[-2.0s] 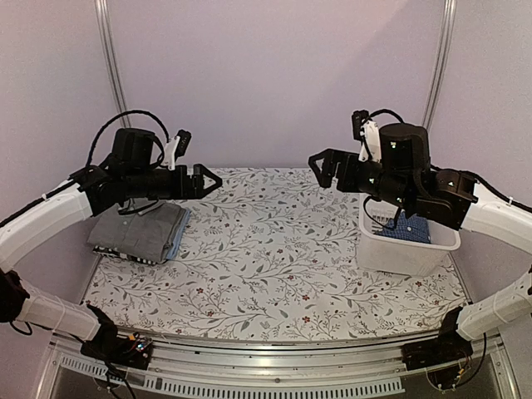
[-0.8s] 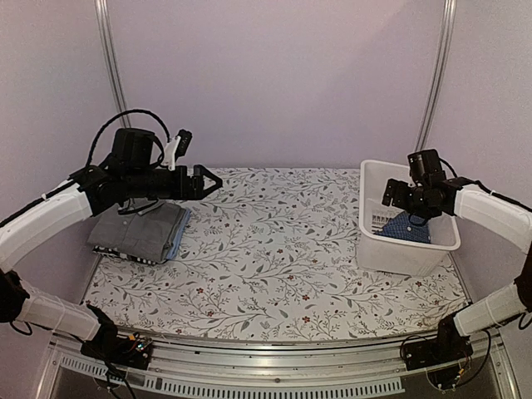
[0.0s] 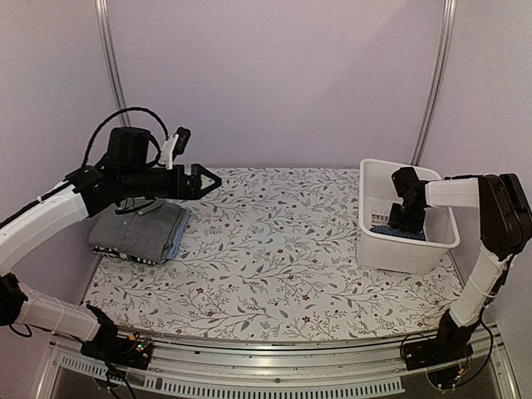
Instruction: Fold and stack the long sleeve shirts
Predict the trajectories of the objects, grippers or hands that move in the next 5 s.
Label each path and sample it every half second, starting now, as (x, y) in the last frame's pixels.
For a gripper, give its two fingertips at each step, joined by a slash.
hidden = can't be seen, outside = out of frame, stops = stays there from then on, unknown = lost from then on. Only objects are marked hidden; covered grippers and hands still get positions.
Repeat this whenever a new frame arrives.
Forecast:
blue checked long sleeve shirt: (400, 235) (402, 218) (382, 153) (306, 188) (284, 240) (289, 261) (277, 277) (273, 283) (274, 280) (252, 266) (249, 266)
robot's left gripper: (198, 182)/(221, 182) (197, 182)/(220, 181) (195, 182)/(220, 180) (191, 181)/(216, 179) (189, 195)/(214, 193) (198, 219)/(222, 215) (209, 230)/(232, 225) (231, 255)/(245, 252) (241, 246)/(241, 246) (225, 225)/(225, 225) (233, 224)/(233, 224)
robot's right gripper: (398, 226)/(405, 228) (403, 189)/(405, 190) (374, 121)/(377, 122) (278, 164)/(280, 164) (257, 201)/(276, 202) (268, 233)/(296, 229) (241, 257)/(259, 250) (237, 258)/(262, 250) (258, 226)/(287, 224) (252, 237)/(278, 227) (222, 292)/(232, 281)

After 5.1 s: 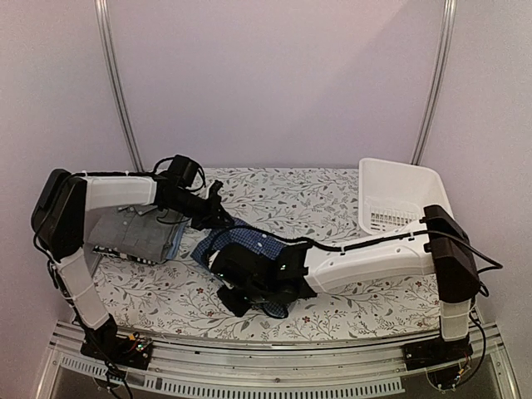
blue checked long sleeve shirt: (249, 266) (249, 266) (244, 260) (236, 251) (248, 248) (250, 246) (249, 250) (248, 256) (246, 262) (249, 261) (261, 261)
robot's left gripper: (233, 224)/(233, 224) (233, 225)/(233, 225) (233, 225)/(233, 225) (220, 215)/(225, 213) (201, 192)/(218, 186) (212, 230)/(229, 225) (206, 250)/(217, 241) (200, 265)/(200, 265) (188, 271)/(188, 271) (187, 255)/(187, 255) (197, 200)/(197, 200)
robot's right gripper: (223, 296)/(233, 286) (231, 300)/(239, 293) (241, 296)/(241, 296) (243, 244)/(243, 244) (274, 207)/(274, 207) (250, 220)/(250, 220) (216, 266)/(216, 266) (207, 268)/(221, 256) (237, 240)/(256, 229) (260, 246)/(260, 246) (311, 237)/(311, 237)

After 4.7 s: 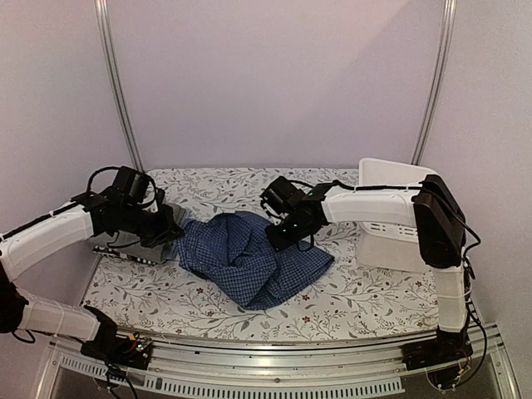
blue checked long sleeve shirt: (250, 259) (268, 262) (286, 264) (257, 240) (252, 242) (252, 243) (252, 244) (254, 248) (260, 259) stops
white plastic laundry basket: (405, 217) (410, 220) (416, 222) stops
robot's left gripper: (183, 234)/(183, 234) (209, 197)/(209, 197) (228, 199)/(228, 199) (231, 144)/(234, 143) (224, 160)/(239, 154) (215, 233)/(229, 229) (213, 245)/(226, 241) (234, 239)/(241, 238) (239, 237)/(248, 236) (225, 247)/(240, 247) (228, 257)/(241, 257)
robot's right gripper: (277, 241)/(277, 241) (333, 249)/(333, 249) (365, 260)/(365, 260) (296, 270)/(304, 270) (275, 244)/(295, 242) (270, 239)/(289, 235) (278, 249)/(279, 249) (295, 279)/(295, 279) (306, 302)/(316, 298) (283, 258)/(306, 250) (270, 275)/(292, 260)

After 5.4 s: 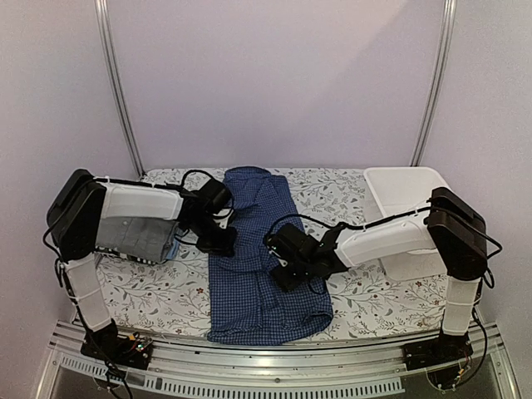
blue checked long sleeve shirt: (262, 262) (261, 257) (260, 253) (257, 248) (258, 250) (258, 251) (258, 251) (258, 252) (258, 252) (259, 253) (262, 254)
robot's left gripper: (232, 255)/(232, 255) (219, 214)/(219, 214) (160, 130)/(160, 130) (138, 133)/(138, 133) (145, 144)/(145, 144) (148, 145)/(148, 145) (153, 155)/(153, 155) (155, 161)/(155, 161) (156, 161)/(156, 161) stops
robot's right gripper: (275, 280)/(291, 268) (284, 255)/(284, 255) (313, 187)/(313, 187) (375, 108)/(375, 108) (332, 138)/(332, 138) (315, 188)/(331, 186) (271, 271)/(288, 264) (281, 298)/(295, 294) (287, 294)/(294, 293) (325, 297)/(325, 297) (376, 309)/(379, 309)

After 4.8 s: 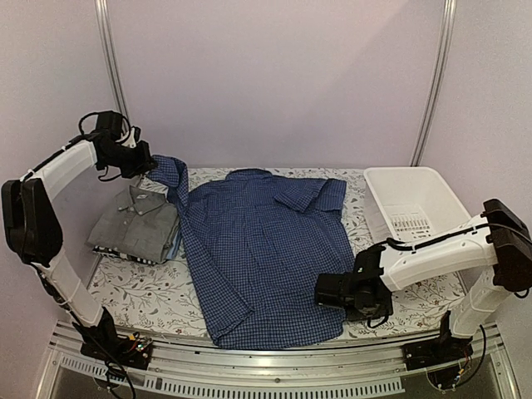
robot's left gripper: (156, 165)/(156, 165) (156, 165)/(156, 165) (160, 165)/(160, 165) (161, 164)/(161, 164) (160, 163)/(160, 163) (160, 162)/(160, 162) (160, 156)/(160, 156) (137, 176)/(138, 175) (117, 177)/(132, 166) (143, 163)/(166, 152) (186, 191)/(210, 183)
robot's right gripper: (369, 309)/(369, 309) (371, 302)/(385, 303) (253, 285)/(267, 283) (236, 297)/(248, 294) (241, 305)/(251, 303) (242, 309)/(244, 308) (157, 287)/(157, 287) (166, 324)/(174, 318) (193, 269)/(214, 258) (267, 223)/(291, 220) (295, 190)/(316, 189)

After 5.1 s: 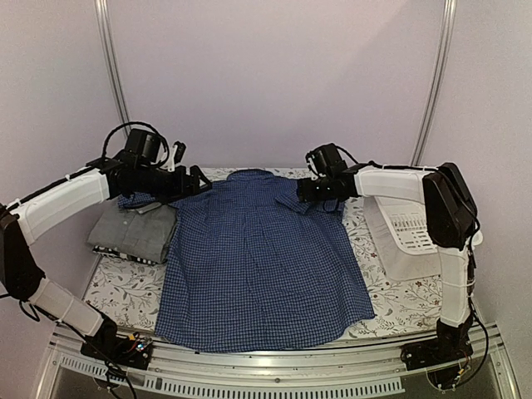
robot's left gripper: (188, 194)/(212, 186) (193, 195)/(216, 187) (199, 200)/(222, 192) (203, 203)/(226, 196) (218, 206)/(235, 199) (241, 214)/(253, 205) (252, 219)/(264, 205) (251, 227)/(265, 217) (244, 178)/(259, 180) (258, 178)/(267, 199) (268, 182)/(274, 209)
robot's right gripper: (298, 192)/(317, 191) (294, 198)/(308, 196) (300, 202)/(316, 199) (303, 205)/(307, 205) (295, 199)/(295, 199) (282, 212)/(282, 212) (267, 229)/(267, 229) (268, 235)/(268, 235) (279, 213)/(279, 213) (281, 206)/(281, 206) (283, 214)/(283, 214)

